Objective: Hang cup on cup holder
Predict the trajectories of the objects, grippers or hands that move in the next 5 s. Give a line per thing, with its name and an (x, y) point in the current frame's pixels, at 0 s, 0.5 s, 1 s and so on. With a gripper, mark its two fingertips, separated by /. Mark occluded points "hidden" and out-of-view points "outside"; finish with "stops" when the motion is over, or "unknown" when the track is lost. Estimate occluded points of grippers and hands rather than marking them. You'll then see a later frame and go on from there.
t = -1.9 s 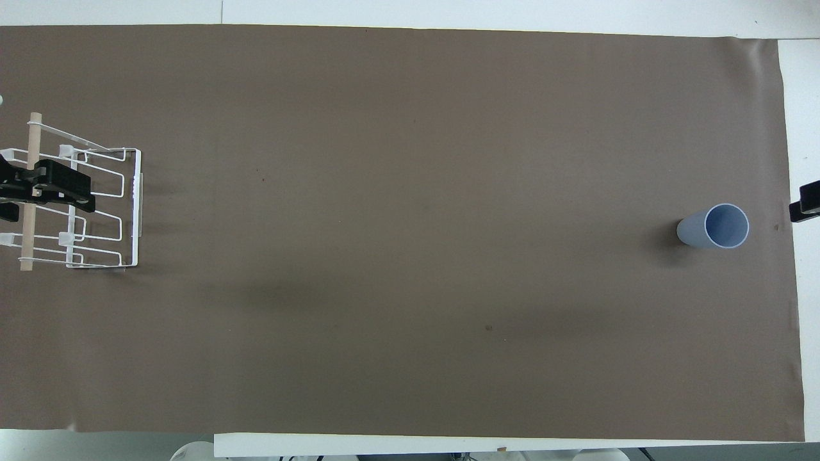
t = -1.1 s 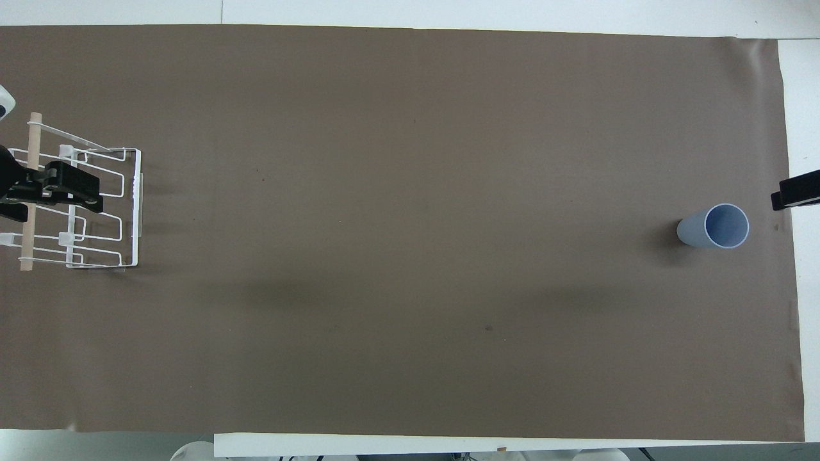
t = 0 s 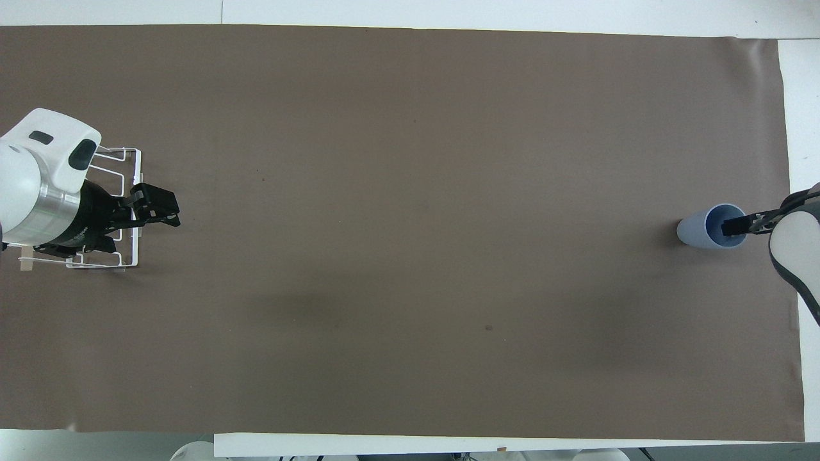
blue plastic cup: (714, 227) (714, 227) (714, 231) (633, 197) (493, 206) (430, 211) (385, 215) (381, 226) (385, 230) (390, 233) (394, 240)
robot's left gripper: (172, 218)/(113, 243) (194, 214)/(144, 249) (245, 217)/(208, 269) (296, 216)/(275, 275) (344, 191)/(344, 254) (344, 187)/(346, 250) (345, 188)/(348, 251) (346, 188)/(349, 251) (382, 205)/(384, 265) (388, 208)/(389, 257) (395, 211)/(395, 260)
robot's right gripper: (773, 224)/(724, 230) (752, 226)/(727, 230) (735, 231)/(732, 231) (670, 192)/(667, 193) (505, 207)/(502, 207) (450, 218)/(447, 218) (410, 225)/(407, 224) (405, 237)/(403, 236) (404, 241)/(402, 240) (404, 243)/(402, 242) (445, 229)/(422, 221)

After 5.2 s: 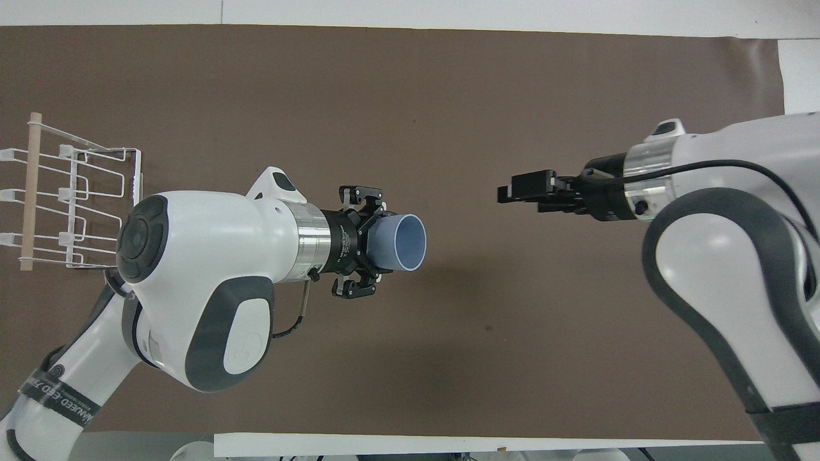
blue plastic cup: (395, 242) (290, 246) hidden (33, 134) (43, 125) (29, 128) (30, 132) (32, 134) hidden hidden (91, 163)
robot's left gripper: (391, 215)/(388, 264) (296, 222)/(277, 265) (131, 171)/(107, 216) (61, 116)/(34, 159) (56, 110)/(29, 150) (42, 115)/(16, 154) (43, 118)/(18, 158) (47, 122)/(23, 161) (48, 112)/(23, 161) (23, 94)/outside (9, 114)/outside
robot's right gripper: (527, 208)/(492, 199) (726, 207)/(668, 203) outside/(815, 209) outside/(787, 214) outside/(796, 215) stops

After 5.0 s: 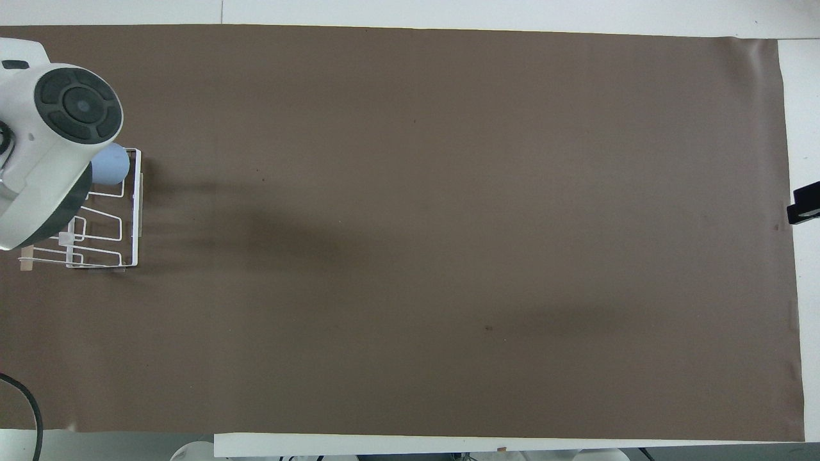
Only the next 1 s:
robot's left gripper: (5, 111)/outside (85, 148)/(23, 182) (96, 185)/(22, 198)

